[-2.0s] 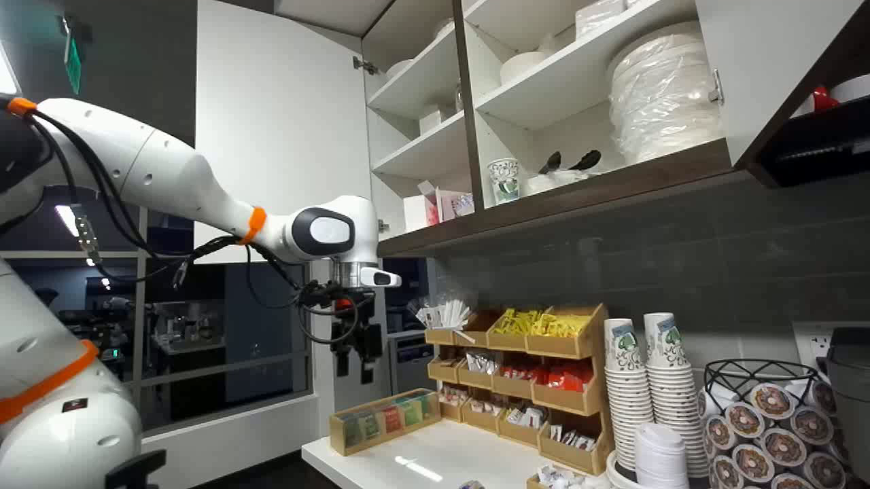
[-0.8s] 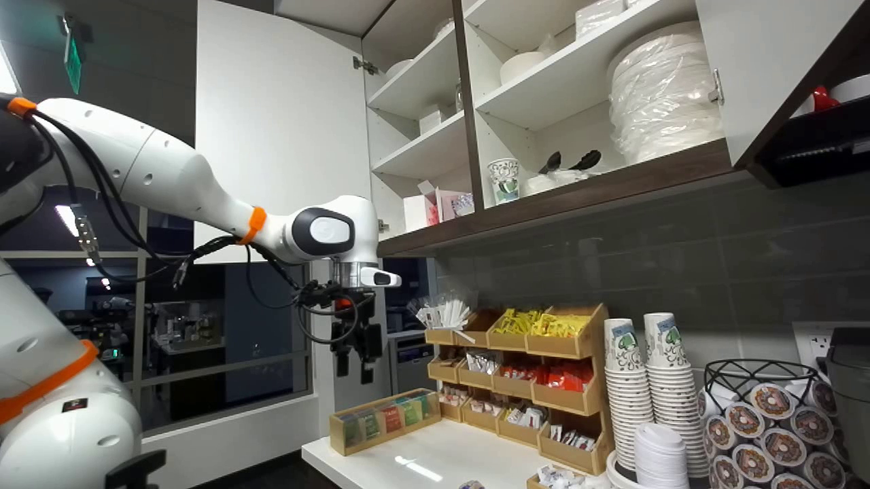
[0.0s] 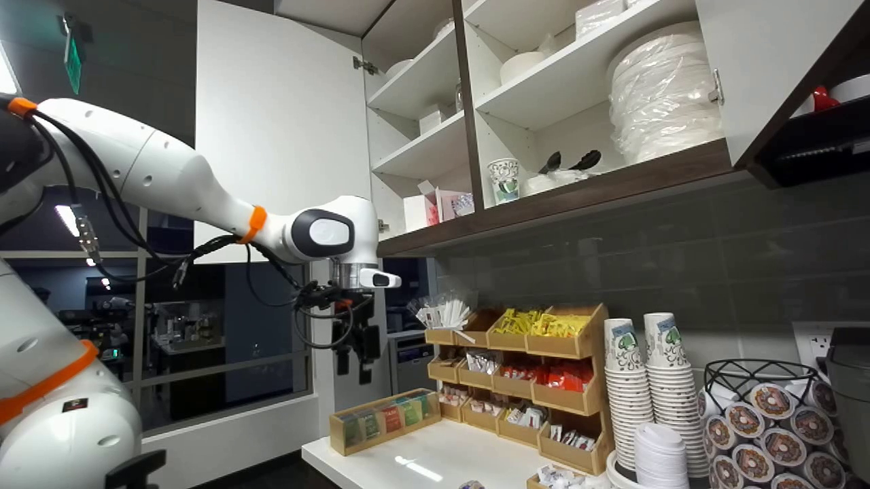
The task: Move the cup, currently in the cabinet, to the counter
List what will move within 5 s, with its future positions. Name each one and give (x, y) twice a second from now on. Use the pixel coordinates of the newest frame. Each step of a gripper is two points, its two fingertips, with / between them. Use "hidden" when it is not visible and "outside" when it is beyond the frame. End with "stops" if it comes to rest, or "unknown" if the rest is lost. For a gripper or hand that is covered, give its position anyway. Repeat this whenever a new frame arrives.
gripper: (366, 383)/(344, 375) (339, 394)/(331, 378) (332, 393)/(325, 378) (352, 383)/(343, 371) (414, 297)/(404, 295) (433, 275)/(420, 275) (445, 246)/(432, 248) (476, 164)/(457, 176) (499, 143)/(477, 155) (506, 144)/(483, 155) (513, 125)/(490, 139)

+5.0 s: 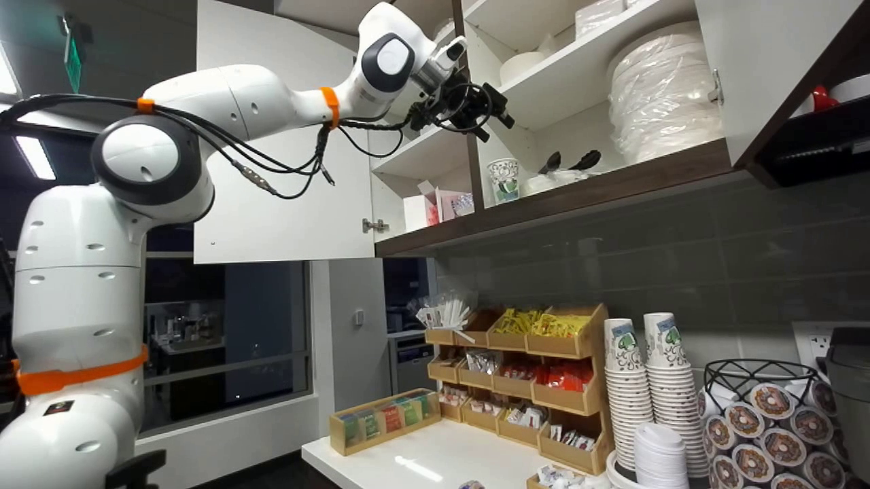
gripper: (513, 125)/(490, 139) (519, 132)/(494, 144) (519, 144)/(493, 151) (522, 151)/(496, 157) (525, 159)/(499, 164) (526, 162)/(500, 167) (515, 148)/(490, 153) (518, 155)/(493, 160) (516, 156)/(495, 160) (516, 174)/(510, 175) (519, 168)/(505, 171)

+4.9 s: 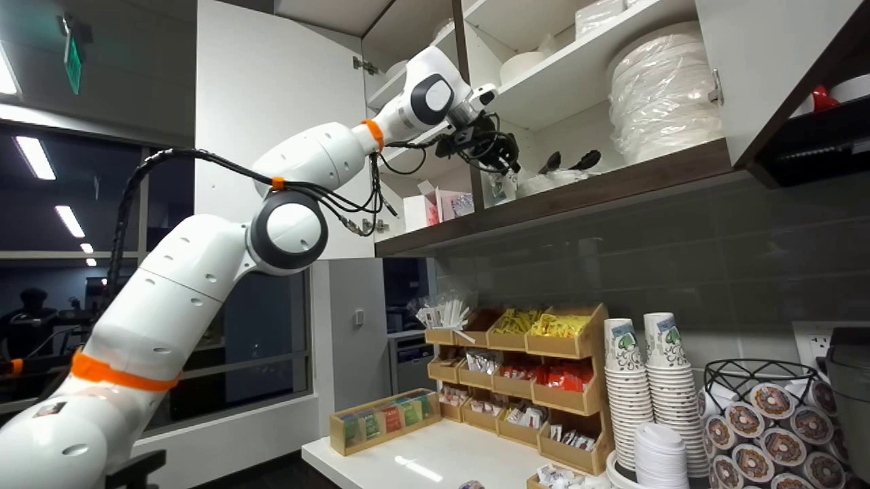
patterned paper cup: (504, 182) (503, 182) (503, 182) (503, 182) (503, 182) (503, 182) (503, 182) (505, 182) (504, 174) (492, 176) (474, 186)
gripper: (519, 171)/(508, 174) (514, 150)/(491, 157) (514, 146)/(491, 154) (523, 151)/(499, 159) (524, 157)/(500, 166) (522, 162)/(498, 171) (518, 163)/(502, 170) (517, 168)/(514, 169) (517, 161)/(516, 161) (499, 147)/(498, 147) (488, 160)/(486, 160)

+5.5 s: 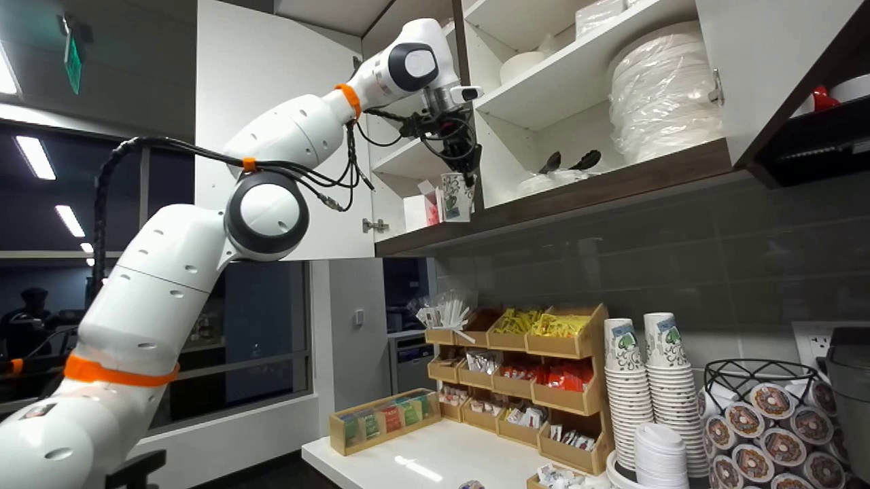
patterned paper cup: (455, 197) (461, 212) (453, 219) (440, 238) (443, 259) (446, 281) (441, 294) (439, 300) (442, 317) (443, 353) (443, 394)
gripper: (472, 187)/(471, 187) (477, 202)/(475, 202) (475, 208)/(474, 208) (441, 222)/(441, 222) (432, 245)/(431, 246) (457, 269)/(456, 269) (456, 280)/(455, 280) (453, 290)/(452, 290) (454, 298)/(453, 299) (459, 340)/(458, 340) (454, 381)/(453, 381)

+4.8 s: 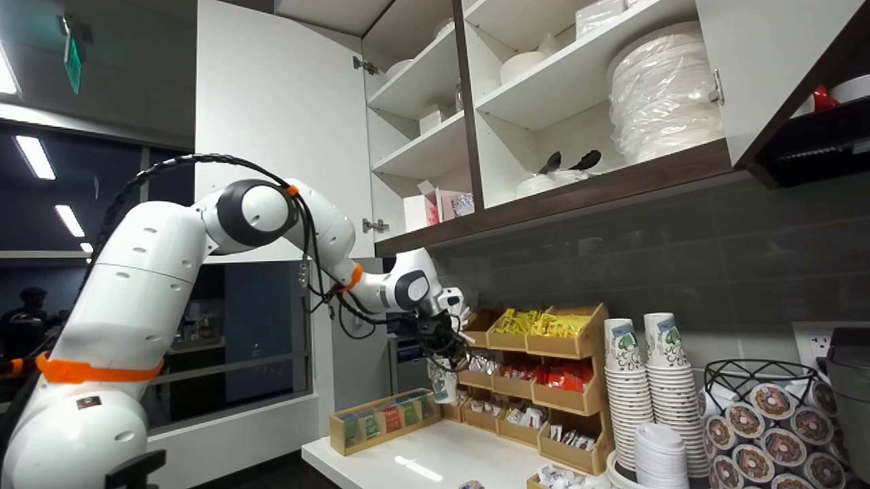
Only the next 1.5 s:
patterned paper cup: (443, 379) (443, 414) (445, 432) (446, 444)
gripper: (455, 365)/(453, 365) (456, 400)/(455, 399) (458, 425)/(457, 425) (465, 416)/(449, 412)

